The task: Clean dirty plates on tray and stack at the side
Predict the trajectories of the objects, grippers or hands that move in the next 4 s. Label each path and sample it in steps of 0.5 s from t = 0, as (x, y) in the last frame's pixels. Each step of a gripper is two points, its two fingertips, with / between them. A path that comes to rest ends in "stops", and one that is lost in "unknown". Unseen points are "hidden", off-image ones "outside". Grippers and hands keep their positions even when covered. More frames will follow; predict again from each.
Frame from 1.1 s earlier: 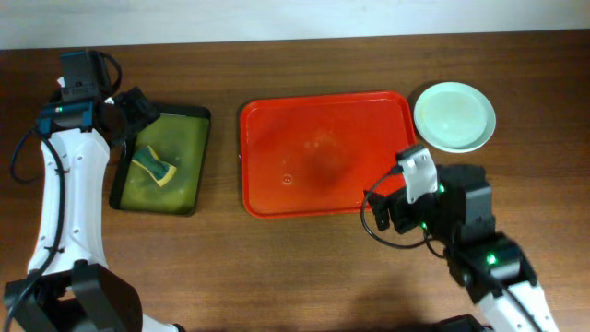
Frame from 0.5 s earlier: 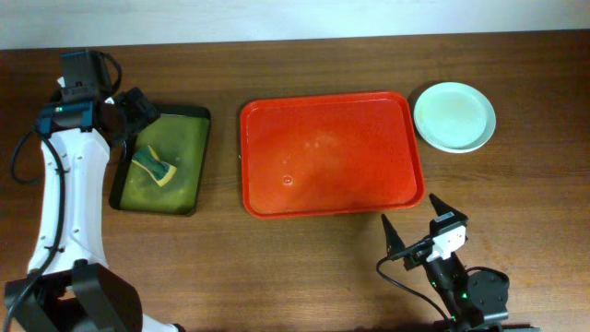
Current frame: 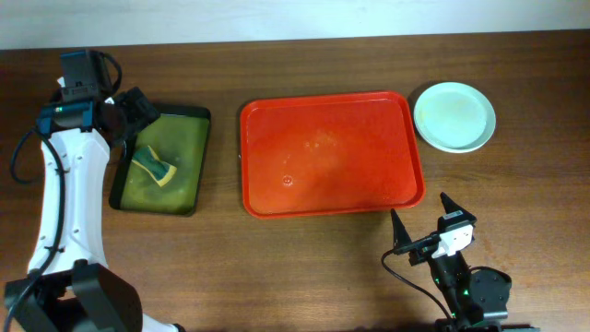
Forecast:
robot's left gripper: (103, 142)/(144, 113) (104, 143)/(144, 114) (93, 231)/(142, 202) (114, 207)/(167, 196) (140, 212)/(190, 206) stops

